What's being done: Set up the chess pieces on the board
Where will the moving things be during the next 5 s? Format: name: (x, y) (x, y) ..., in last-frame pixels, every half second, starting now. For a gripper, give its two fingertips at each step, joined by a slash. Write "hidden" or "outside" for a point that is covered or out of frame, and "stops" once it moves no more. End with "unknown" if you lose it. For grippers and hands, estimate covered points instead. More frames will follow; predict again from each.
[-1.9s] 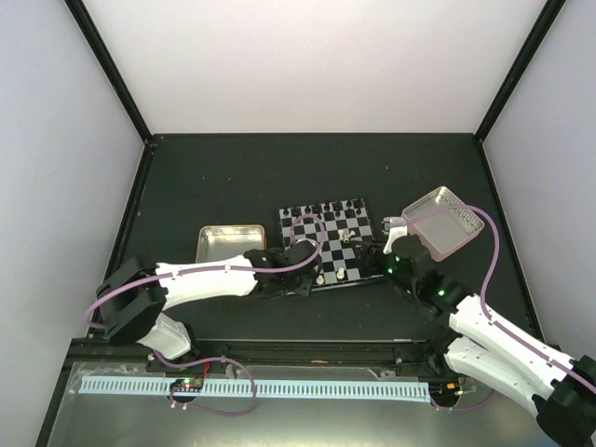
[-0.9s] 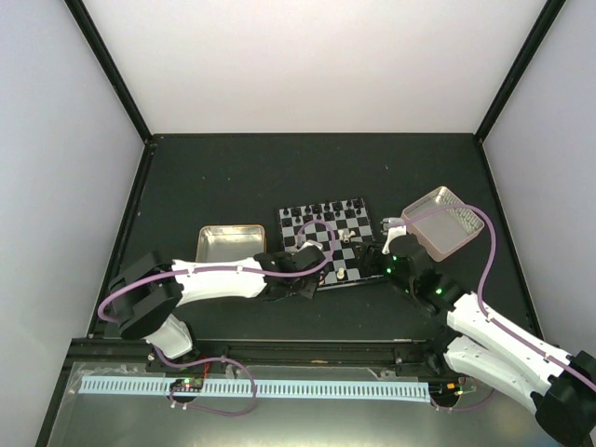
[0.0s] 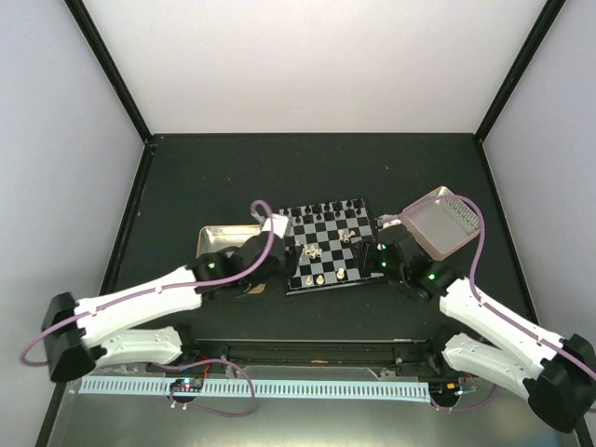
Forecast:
robot's left gripper: (282, 245)/(301, 249) (238, 238)/(262, 240) (216, 230)/(243, 229) (215, 232)/(241, 231) (215, 232)/(241, 232) (218, 234)/(244, 235) (228, 237)/(253, 238) (236, 235)/(261, 238) (238, 232)/(263, 236) (240, 232)/(265, 235) (243, 231)/(268, 235)
robot's right gripper: (352, 246)/(372, 248) (334, 243)/(353, 244) (301, 241)/(313, 239) (310, 246)/(316, 245) (312, 242)/(314, 241) (340, 248)/(343, 248) (352, 261)/(354, 260) (347, 263)/(355, 263) (348, 251)/(358, 252) (356, 255)/(366, 255) (360, 256)/(363, 256)

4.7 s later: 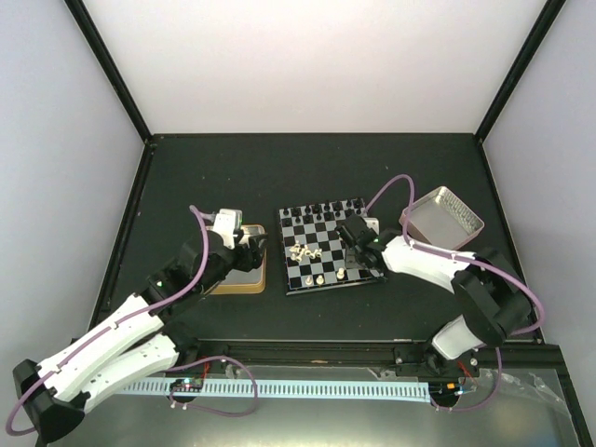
white chess rook: hidden hidden hidden hidden hidden hidden (318, 228) (300, 240) (297, 243) stops
robot's left gripper: (243, 232)/(267, 236) (244, 231)/(268, 235) (245, 231)/(270, 235) (244, 231)/(269, 235) (244, 231)/(269, 235) (244, 231)/(269, 235) (251, 236)/(275, 241) (281, 243)/(298, 253) (288, 247)/(297, 251) (289, 244)/(298, 249) (293, 246)/(296, 248)
robot's right gripper: (359, 256)/(365, 256) (360, 257)/(363, 257) (358, 258)/(367, 259) (340, 233)/(351, 233) (335, 230)/(346, 230) (336, 230)/(341, 230) (320, 222)/(324, 224) (300, 232)/(302, 236) (296, 234)/(297, 239) (292, 236)/(293, 241) (297, 234)/(302, 247)

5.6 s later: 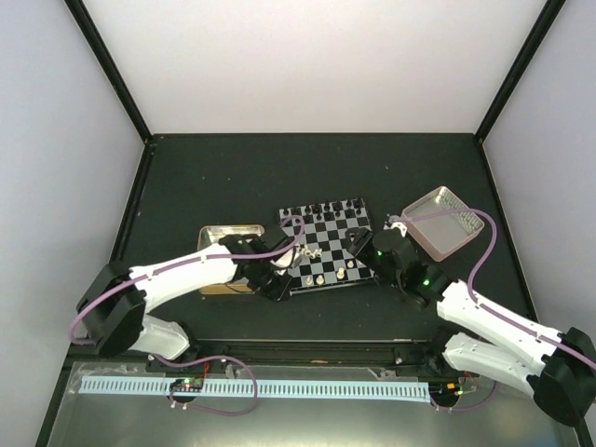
robot's left gripper: (285, 297)/(287, 298) (291, 289)/(294, 290) (290, 287)/(293, 288) (290, 285)/(296, 287) (287, 282)/(298, 285) (266, 233)/(285, 239) (211, 220)/(242, 229) (209, 220)/(240, 229) (208, 220)/(239, 229) (209, 220)/(241, 230) (245, 221)/(274, 231)
robot's right gripper: (347, 231)/(362, 242) (356, 233)/(373, 242) (360, 232)/(378, 241) (360, 233)/(378, 243) (359, 233)/(378, 243) (336, 235)/(356, 238) (307, 244)/(320, 243) (317, 253)/(327, 252) (316, 254)/(326, 253) (319, 253)/(323, 252) (304, 227)/(308, 225)

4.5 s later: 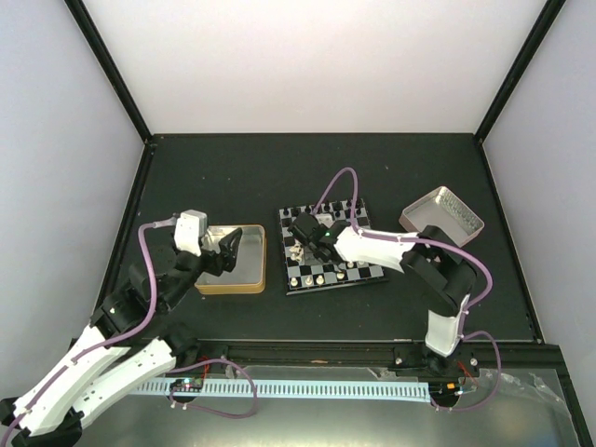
robot's left gripper: (209, 220)/(241, 230) (247, 220)/(276, 230) (283, 225)/(296, 229) (290, 236)/(297, 238) (295, 239)/(296, 239) (287, 234)/(288, 234) (299, 247)/(300, 247) (326, 251)/(328, 251) (333, 261)/(334, 261) (335, 263)/(336, 264) (337, 264)/(339, 265)
robot's right gripper: (320, 253)/(323, 252) (303, 227)/(306, 224) (296, 244)/(298, 239) (296, 244)/(297, 239) (295, 245)/(296, 240) (298, 256)/(310, 231) (342, 229)/(360, 233) (359, 234)/(376, 243) (366, 239)/(384, 249) stops

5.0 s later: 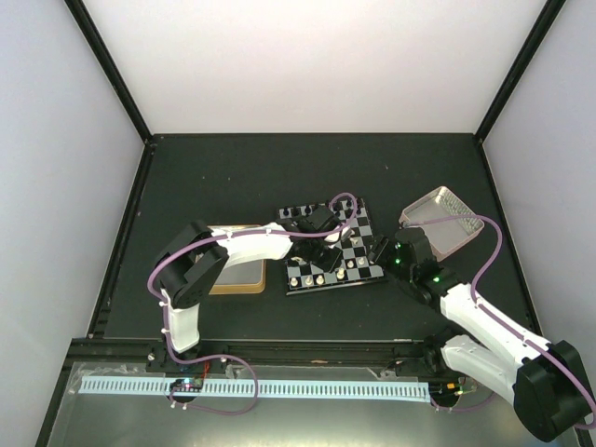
white chess pawn: (351, 234) (351, 234) (351, 234) (351, 234) (351, 234) (351, 234) hidden hidden hidden hidden (319, 237)
robot's left gripper: (337, 264)/(339, 265) (335, 263)/(341, 266) (335, 263)/(344, 268) (334, 261)/(342, 266) (334, 251)/(345, 258) (305, 235)/(320, 242) (268, 238)/(286, 246) (263, 238)/(282, 246) (263, 238)/(282, 246) (263, 241)/(283, 248) (280, 252)/(299, 258)
robot's right gripper: (367, 241)/(384, 251) (367, 241)/(384, 252) (367, 241)/(384, 251) (367, 241)/(385, 251) (366, 243)/(384, 253) (356, 226)/(373, 230) (351, 232)/(366, 234) (348, 228)/(358, 230) (344, 231)/(351, 232) (339, 230)/(343, 230) (325, 231)/(327, 232)

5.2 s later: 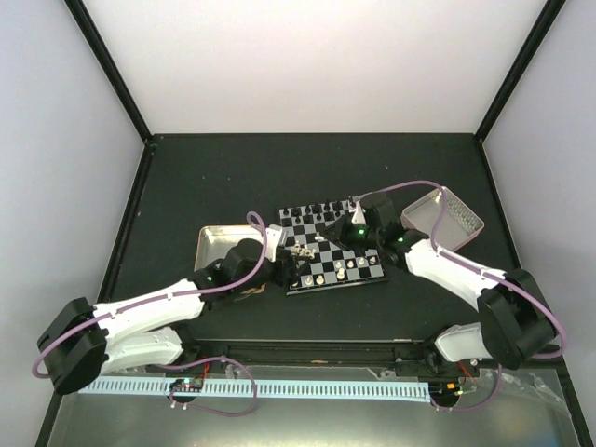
white chess pawn: (319, 237) (319, 241) (318, 243) (318, 244) (318, 245) hidden hidden hidden (327, 266) stops
robot's left gripper: (291, 253)/(309, 260) (306, 246)/(317, 251) (313, 244)/(316, 245) (314, 242)/(318, 244) (314, 244)/(316, 245) (325, 265)/(327, 265) (327, 267)/(328, 268) (323, 265)/(329, 268) (314, 246)/(327, 252) (279, 233)/(297, 238) (269, 237)/(287, 241)
robot's right gripper: (321, 232)/(322, 233) (316, 237)/(317, 238) (317, 237)/(318, 238) (316, 238)/(317, 239) (324, 236)/(332, 240) (363, 232)/(376, 237) (370, 234)/(384, 239) (371, 235)/(385, 241) (363, 240)/(379, 245) (349, 238)/(365, 238) (347, 241)/(360, 239)

